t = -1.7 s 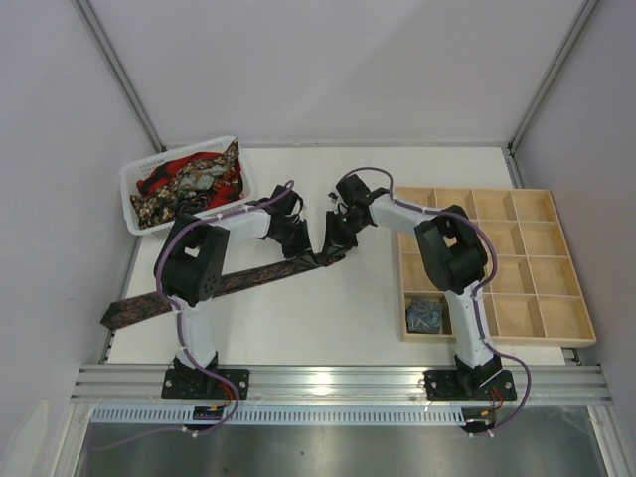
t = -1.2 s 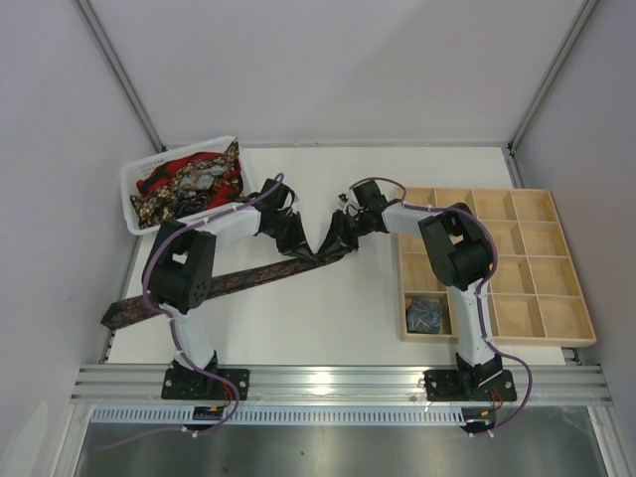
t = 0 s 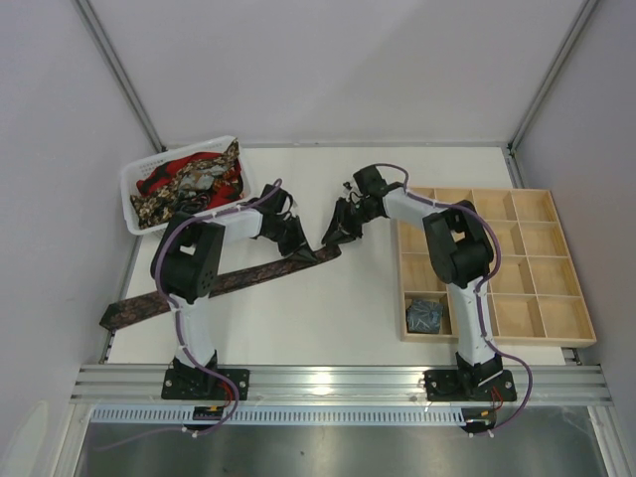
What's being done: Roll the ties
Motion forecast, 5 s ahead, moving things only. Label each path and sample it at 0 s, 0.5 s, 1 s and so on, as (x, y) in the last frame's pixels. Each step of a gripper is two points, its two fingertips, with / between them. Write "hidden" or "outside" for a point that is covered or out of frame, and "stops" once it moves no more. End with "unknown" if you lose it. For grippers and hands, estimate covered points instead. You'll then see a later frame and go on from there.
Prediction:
robot's left gripper: (315, 259)/(315, 259) (315, 256)/(315, 256) (315, 252)/(315, 252) (315, 253)/(315, 253) (316, 249)/(316, 249) (316, 250)/(316, 250) (316, 250)/(316, 250) (319, 247)/(320, 247) (328, 247)/(330, 246) stops
robot's right gripper: (324, 242)/(327, 244) (329, 226)/(352, 242) (325, 242)/(345, 262) (322, 236)/(340, 257) (322, 242)/(336, 259) (327, 245)/(336, 256) (327, 244)/(337, 255) (325, 242)/(337, 255) (326, 242)/(337, 255) (326, 241)/(338, 254) (334, 235)/(351, 254)

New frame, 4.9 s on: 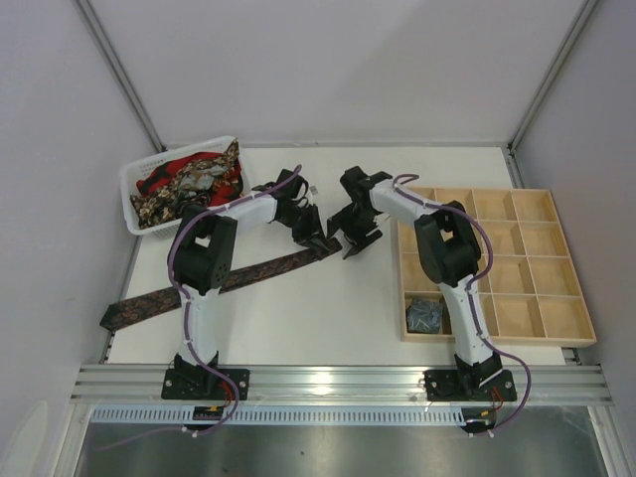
robot's left gripper: (327, 249)/(329, 249) (327, 247)/(328, 246) (325, 246)/(326, 246) (323, 246)/(325, 245) (324, 244)/(325, 243) (319, 257)/(321, 256) (313, 254)/(319, 252) (316, 251)/(321, 249) (319, 248)/(319, 248) stops
robot's right gripper: (331, 239)/(347, 257) (344, 226)/(363, 240) (338, 228)/(338, 228) (332, 239)/(332, 239) (329, 248)/(329, 248) (328, 244)/(328, 244) stops

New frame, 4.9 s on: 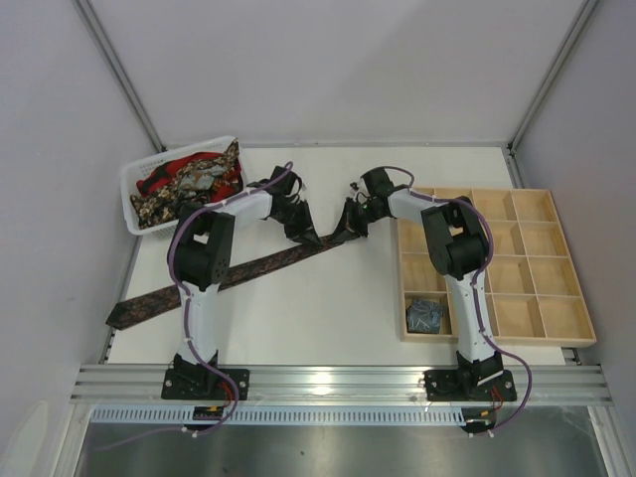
robot's left gripper: (318, 244)/(319, 243) (318, 240)/(320, 239) (320, 233)/(322, 232) (324, 229)/(325, 229) (322, 242)/(323, 242) (321, 245)/(322, 244) (321, 245)/(321, 245) (321, 245)/(321, 245) (321, 247)/(321, 247) (318, 252)/(318, 252) (312, 258)/(312, 258)
robot's right gripper: (332, 241)/(332, 241) (331, 241)/(331, 241) (332, 241)/(332, 241) (332, 240)/(332, 240) (332, 240)/(332, 240) (338, 229)/(344, 233) (339, 230)/(348, 235) (337, 236)/(341, 238) (333, 237)/(334, 237) (314, 244)/(315, 245) (316, 248)/(317, 248)

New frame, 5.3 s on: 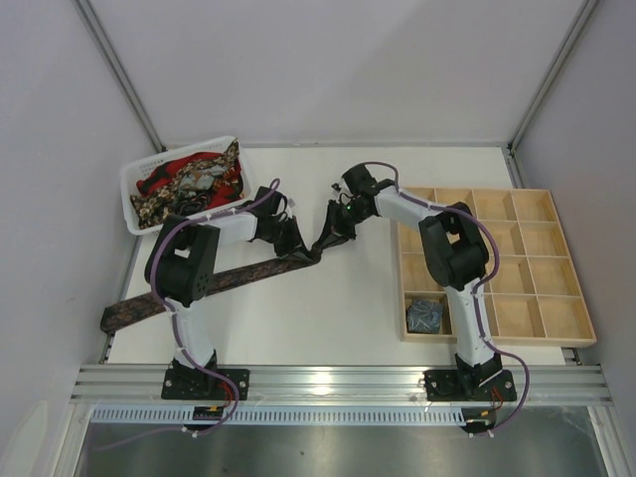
robot's left gripper: (311, 259)/(311, 259) (308, 260)/(308, 260) (307, 259)/(308, 259) (312, 262)/(312, 262) (308, 265)/(309, 265) (301, 268)/(302, 267) (291, 270)/(291, 270) (292, 270)/(292, 270) (290, 269)/(290, 269) (291, 269)/(291, 268) (296, 253)/(297, 252)
robot's right gripper: (318, 248)/(319, 248) (326, 251)/(327, 252) (329, 254)/(330, 255) (321, 248)/(322, 248) (310, 259)/(311, 260) (309, 257)/(310, 258) (306, 257)/(307, 258) (300, 259)/(303, 260) (297, 267)/(306, 270) (300, 253)/(306, 257) (300, 254)/(300, 254)

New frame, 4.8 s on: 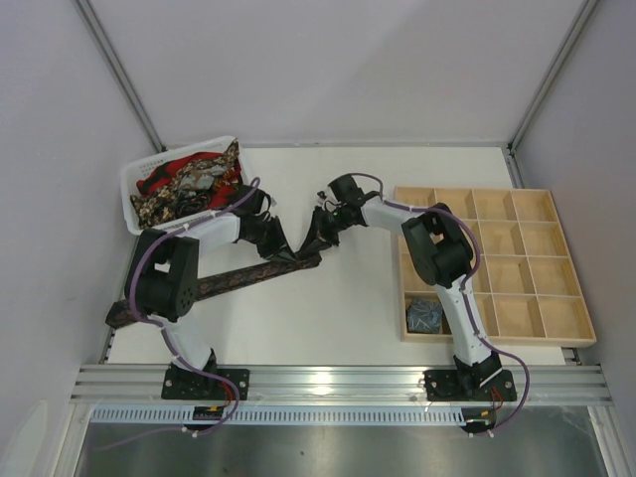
robot's left gripper: (294, 259)/(295, 259) (297, 251)/(297, 250) (293, 247)/(294, 246) (284, 226)/(287, 225) (262, 233)/(267, 231) (251, 233)/(258, 230) (253, 237)/(259, 234) stops
robot's right gripper: (301, 252)/(301, 253) (301, 257)/(301, 257) (304, 244)/(312, 249) (312, 216)/(338, 236) (298, 231)/(318, 256) (304, 235)/(320, 260) (301, 233)/(319, 257) (304, 236)/(322, 260) (304, 238)/(322, 262) (301, 241)/(317, 263) (306, 249)/(316, 262)

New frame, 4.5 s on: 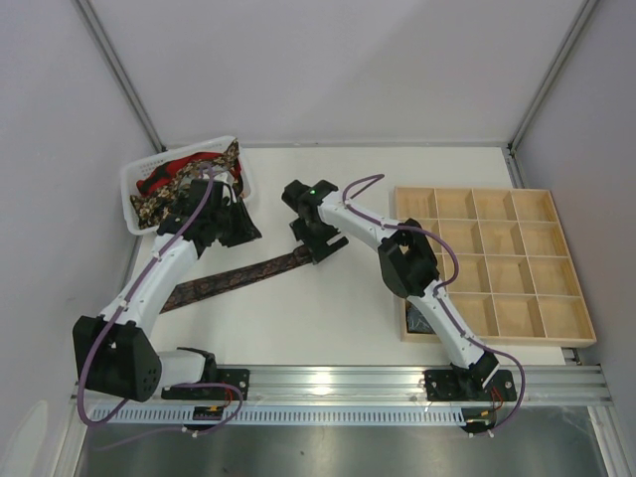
dark patterned tie: (205, 287) (205, 287) (205, 286) (206, 286) (206, 286) (206, 286) (206, 286) (206, 286) (204, 286) (221, 286) (246, 283)
robot's left gripper: (252, 237)/(259, 234) (253, 237)/(260, 235) (255, 237)/(262, 235) (274, 241)/(276, 241) (306, 251)/(306, 251) (305, 248)/(305, 248) (298, 252)/(298, 252) (295, 256)/(295, 256) (292, 258)/(292, 258) (313, 263)/(313, 263) (342, 264)/(342, 264)
robot's right gripper: (301, 241)/(317, 263) (306, 249)/(316, 262) (300, 246)/(315, 263) (309, 234)/(334, 254) (335, 232)/(355, 240) (319, 239)/(332, 245) (317, 246)/(327, 252) (305, 251)/(312, 256) (305, 254)/(306, 255) (323, 256)/(323, 256) (353, 257)/(354, 257)

